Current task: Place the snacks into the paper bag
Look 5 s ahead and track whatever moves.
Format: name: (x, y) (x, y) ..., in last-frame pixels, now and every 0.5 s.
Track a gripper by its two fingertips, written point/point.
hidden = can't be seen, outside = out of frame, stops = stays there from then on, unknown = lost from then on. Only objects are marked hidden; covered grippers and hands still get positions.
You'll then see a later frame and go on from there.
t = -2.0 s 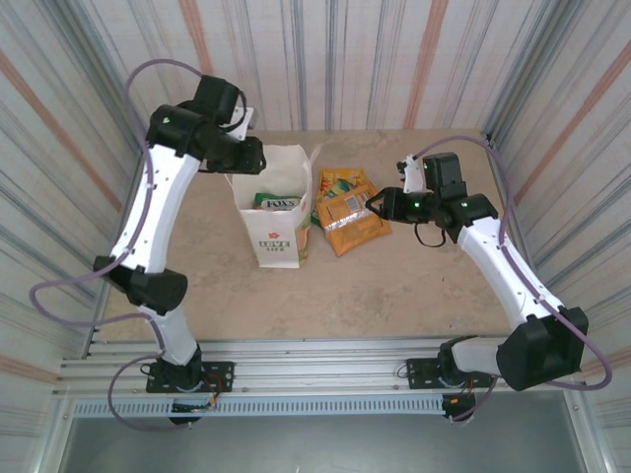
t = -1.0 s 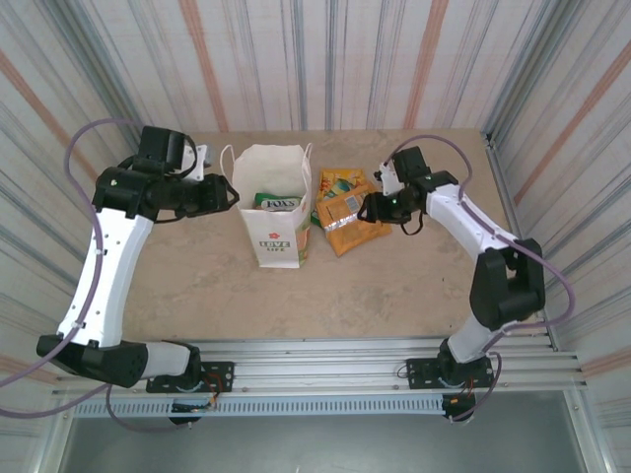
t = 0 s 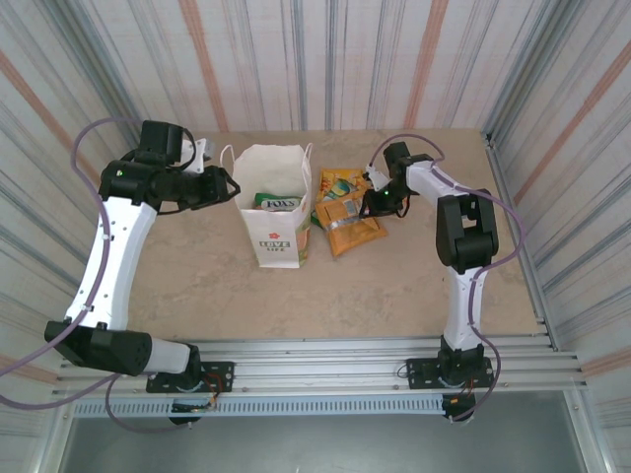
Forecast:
large orange snack bag: (350, 222) (351, 220) (351, 236) (340, 258) (336, 269) (334, 269) (329, 261) (324, 254) (318, 236) (304, 174) (258, 128)
robot's left gripper: (221, 196)/(238, 190) (222, 196)/(239, 192) (244, 213)/(262, 216) (275, 239)/(288, 252) (302, 259)/(313, 275) (309, 244)/(321, 261) (316, 247)/(328, 261) (319, 254)/(322, 257) (314, 237)/(314, 237) (293, 176)/(293, 176) (251, 134)/(252, 134)
robot's right gripper: (361, 217)/(369, 216) (370, 213)/(370, 213) (374, 228)/(374, 228) (360, 248)/(360, 248) (353, 257)/(353, 257) (353, 254)/(353, 254) (348, 249)/(348, 249) (345, 244)/(345, 244) (345, 238)/(355, 218) (358, 208)/(380, 193) (350, 203)/(370, 191)

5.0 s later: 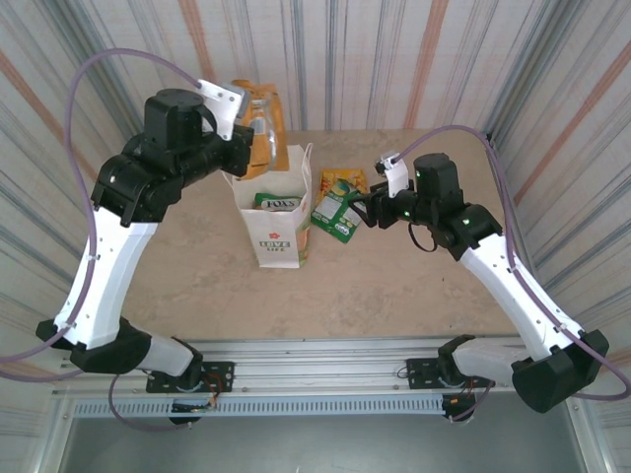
large orange snack bag: (258, 128) (262, 157) (261, 184) (268, 198) (280, 199) stops
green chip bag: (341, 209) (341, 209) (341, 209) (341, 209) (341, 209) (341, 209) (341, 209) (341, 209) (341, 209) (341, 211) (358, 211)
robot's left gripper: (250, 133)/(250, 134) (255, 149)/(256, 149) (257, 180)/(257, 180) (268, 186)/(268, 186) (275, 181)/(289, 183) (250, 171)/(267, 173) (225, 206)/(242, 206) (212, 211)/(227, 208) (213, 208)/(228, 204) (215, 208)/(230, 204) (223, 206)/(236, 203)
robot's right gripper: (350, 203)/(370, 191) (350, 207)/(370, 196) (351, 209)/(371, 197) (351, 208)/(371, 197) (350, 209)/(370, 198) (349, 209)/(369, 203) (352, 213)/(369, 218) (352, 213)/(365, 221) (350, 210)/(361, 217) (355, 213)/(357, 214) (365, 208)/(367, 208)

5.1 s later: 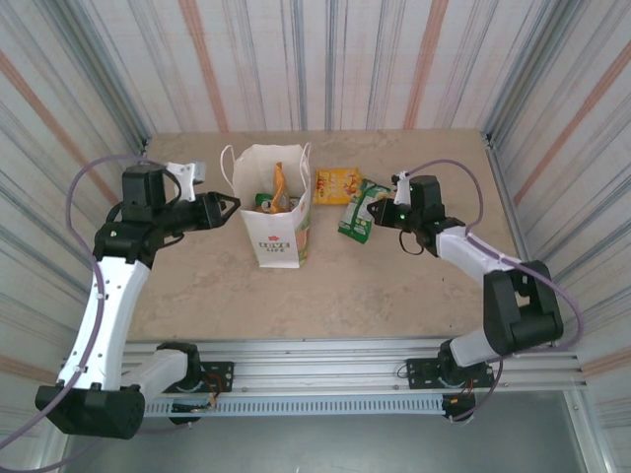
green chip bag: (362, 211) (363, 212) (360, 212) (354, 203) (354, 205) (349, 195) (342, 191) (334, 190) (290, 168) (260, 175) (254, 176)
robot's left gripper: (225, 205)/(238, 203) (245, 198)/(256, 201) (268, 199)/(277, 207) (287, 205)/(295, 214) (300, 208)/(308, 219) (310, 200)/(318, 212) (326, 195)/(329, 206) (319, 193)/(321, 196) (274, 169)/(278, 172) (251, 176)/(257, 178) (250, 167)/(255, 168)
robot's right gripper: (368, 208)/(370, 208) (371, 210)/(373, 210) (370, 211)/(371, 210) (370, 204)/(371, 202) (371, 208)/(372, 207) (369, 195)/(370, 193) (363, 190)/(363, 188) (361, 189)/(361, 186) (366, 186)/(373, 179) (365, 190)/(373, 184) (365, 199)/(374, 195)

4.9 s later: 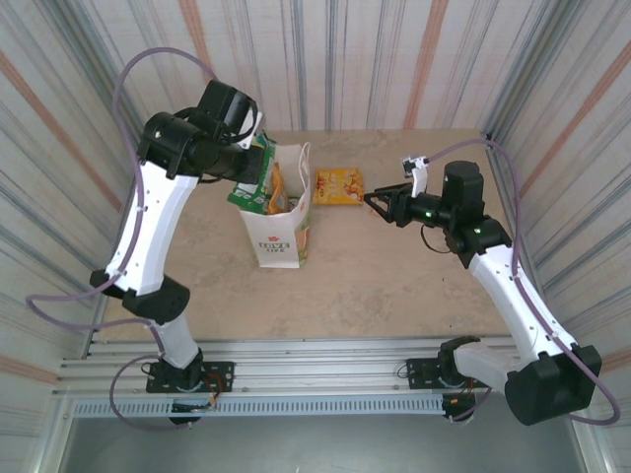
green chip bag: (253, 175) (256, 180) (256, 184) (261, 192) (253, 199) (253, 199) (253, 199) (255, 197) stops
robot's left gripper: (249, 168)/(254, 169) (250, 167)/(256, 168) (253, 173)/(258, 173) (250, 178)/(260, 179) (245, 170)/(262, 172) (214, 189)/(234, 187) (206, 206)/(224, 200) (226, 194)/(238, 191) (236, 186)/(236, 186) stops
robot's right gripper: (365, 198)/(374, 194) (363, 204)/(373, 200) (363, 205)/(373, 200) (364, 205)/(373, 201) (360, 206)/(370, 204) (348, 211)/(359, 212) (341, 198)/(353, 203) (344, 191)/(357, 199) (353, 184)/(366, 191) (351, 182)/(365, 187) (357, 187)/(357, 187)

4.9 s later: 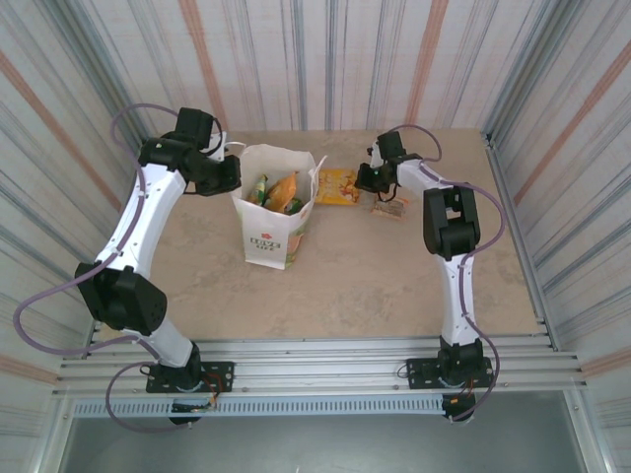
large orange snack bag: (281, 194) (282, 199) (281, 200) (279, 202) (278, 203) (278, 204) (278, 205) (278, 207) (278, 209) hidden hidden
yellow snack bag: (335, 186) (353, 169) (351, 144) (304, 126) (291, 138) (285, 157) (280, 176) (279, 188) (279, 196) stops
robot's left gripper: (239, 184)/(240, 184) (242, 187)/(242, 187) (242, 189)/(242, 189) (243, 191)/(243, 191) (243, 190)/(244, 190) (243, 190)/(243, 190) (243, 191)/(243, 191) (243, 191)/(243, 191) (241, 191)/(246, 190) (223, 191)/(240, 187) (212, 185)/(230, 181)
robot's right gripper: (356, 185)/(357, 185) (364, 162)/(364, 162) (366, 139)/(366, 139) (333, 115)/(333, 115) (308, 143)/(308, 143) (287, 165)/(287, 165) (293, 166)/(293, 166) (273, 168)/(282, 168) (285, 168)/(298, 167) (316, 151)/(332, 150) (281, 170)/(295, 173)

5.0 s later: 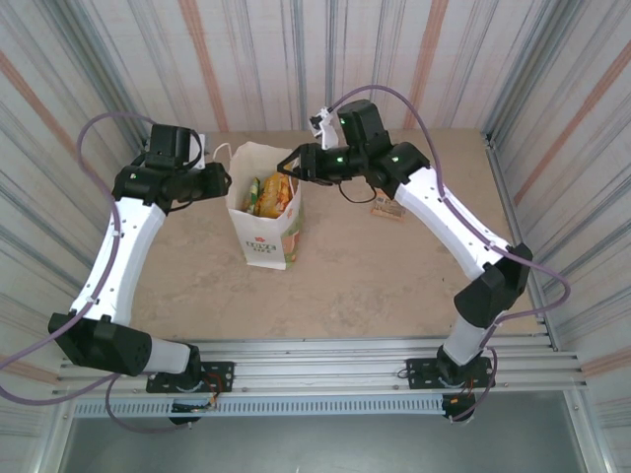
green chip bag: (252, 198) (249, 194) (276, 197) stops
yellow snack bag: (275, 195) (277, 185) (304, 186) stops
small orange-edged snack packet: (389, 205) (389, 205) (389, 205) (389, 205) (389, 205) (389, 205) (389, 205) (389, 205) (390, 208) (376, 165) (353, 135)
white paper bag: (266, 204) (263, 201) (294, 204) stops
robot's left gripper: (212, 185)/(229, 181) (226, 173)/(226, 173) (251, 179)/(251, 179) (240, 177)/(258, 174) (236, 195)/(254, 190) (237, 194)/(255, 189) (238, 196)/(255, 191) (237, 192)/(254, 187) stops
robot's right gripper: (280, 169)/(294, 173) (292, 155)/(292, 155) (327, 159)/(327, 159) (352, 157)/(366, 161) (395, 180)/(411, 188) (397, 200)/(414, 208) (394, 200)/(410, 207) (395, 207)/(403, 209) (399, 207)/(400, 207) (398, 165)/(399, 165) (368, 132)/(369, 132)

